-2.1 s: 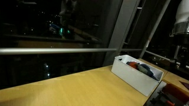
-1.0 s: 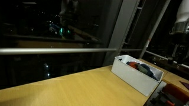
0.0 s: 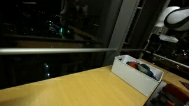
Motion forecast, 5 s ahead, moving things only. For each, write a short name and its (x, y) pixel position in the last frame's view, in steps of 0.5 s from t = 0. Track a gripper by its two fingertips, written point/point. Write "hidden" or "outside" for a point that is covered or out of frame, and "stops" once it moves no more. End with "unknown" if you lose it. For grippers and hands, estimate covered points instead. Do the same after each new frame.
plush carrot toy: (137, 67) (137, 67) (136, 69) (136, 70) (138, 68) (142, 59) (143, 45) (148, 25) (162, 4) (155, 8) (131, 25)
dark blue cloth: (144, 70) (144, 70) (143, 71) (143, 72) (143, 71) (140, 67) (136, 59) (129, 51) (120, 49) (114, 55) (109, 65)
gripper: (151, 54)/(143, 54) (139, 64)/(132, 63) (137, 73)/(129, 72) (135, 76)/(129, 75) (134, 73)/(133, 73) (138, 62)/(138, 62) (136, 48)/(136, 48) (133, 31)/(133, 31) (138, 1)/(138, 1) (128, 7)/(128, 7) (119, 33)/(119, 33)

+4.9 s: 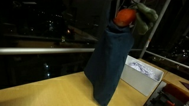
plush carrot toy: (133, 18) (126, 46) (123, 79) (123, 85) (122, 91) (122, 94) stops
dark blue cloth: (109, 60) (110, 76) (109, 84) (108, 86) (107, 88) stops
purple checkered garment: (144, 72) (144, 72) (144, 72) (144, 72) (144, 72) (144, 72) (144, 72) (144, 73) (144, 70) (144, 63) (144, 52)
peach garment: hidden hidden hidden hidden hidden hidden hidden hidden hidden (137, 63) (132, 62)
gripper: (121, 26)/(121, 26) (118, 49)/(118, 49) (125, 60)/(122, 60) (147, 48)/(139, 47) (150, 51)/(143, 50) (141, 70)/(134, 70) (139, 84)/(132, 84) (136, 84)/(133, 83) (140, 75)/(140, 75) (146, 56)/(145, 56) (147, 36)/(146, 36)

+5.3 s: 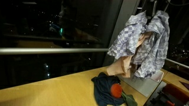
purple checkered garment: (143, 45) (129, 47) (120, 52) (117, 67) (114, 88) stops
peach garment: (127, 60) (110, 74) (106, 79) (105, 87) (103, 97) stops
gripper: (147, 24)/(147, 24) (134, 17)/(134, 17) (122, 28)/(122, 28) (125, 35)/(124, 35) (128, 47)/(125, 47) (141, 44)/(136, 44) (147, 51)/(143, 52) (145, 59)/(142, 60) (141, 66)/(138, 68) (136, 69)/(132, 71) (132, 73)/(128, 76)

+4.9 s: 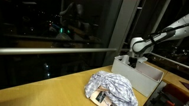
light grey towel: hidden hidden hidden hidden (137, 73) (138, 58) (137, 44) (132, 41) (125, 51) (122, 59) (121, 66)
pink cloth: hidden hidden hidden hidden (140, 75) (142, 63) (143, 52) (139, 51) (132, 61) (130, 70) (130, 79)
gripper: (133, 72)/(129, 74) (132, 76)/(129, 78) (132, 78)/(131, 79) (135, 80)/(135, 80) (138, 76)/(138, 76) (141, 57)/(141, 57) (144, 40)/(144, 40) (135, 37)/(135, 37) (129, 48)/(129, 48) (127, 56)/(127, 56) (129, 60)/(127, 61)

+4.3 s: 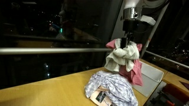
light grey towel: (122, 56) (122, 63) (121, 70) (121, 74) stops
pink cloth: (130, 66) (130, 75) (130, 83) (130, 89) stops
gripper: (127, 53)/(127, 53) (128, 59)/(128, 59) (130, 61)/(127, 63) (133, 59)/(128, 62) (140, 56)/(136, 59) (147, 53)/(143, 55) (150, 54)/(146, 55) stops

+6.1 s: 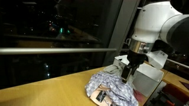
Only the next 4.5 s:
plush carrot toy: hidden hidden hidden hidden hidden hidden hidden hidden (146, 70) (161, 55)
purple checkered garment: (112, 88) (111, 89) (110, 90) (108, 90) (105, 90) (106, 90) (113, 85) (125, 74) (140, 58) (157, 43)
peach garment: (102, 96) (100, 96) (99, 96) (97, 95) (93, 95) (95, 95) (102, 88) (114, 74) (130, 58) (146, 43)
light grey towel: (121, 74) (120, 75) (119, 75) (118, 75) (116, 76) (116, 76) stops
pink cloth: (130, 89) (129, 90) (129, 90) (128, 90) (126, 92) stops
gripper: (131, 74)/(124, 81) (126, 78)/(119, 87) (119, 86)/(112, 95) (113, 89)/(107, 96) (109, 91)/(107, 93) (110, 93)/(110, 93) (118, 84)/(118, 84) (129, 69)/(128, 69) (145, 51)/(145, 51) (166, 35)/(165, 35)

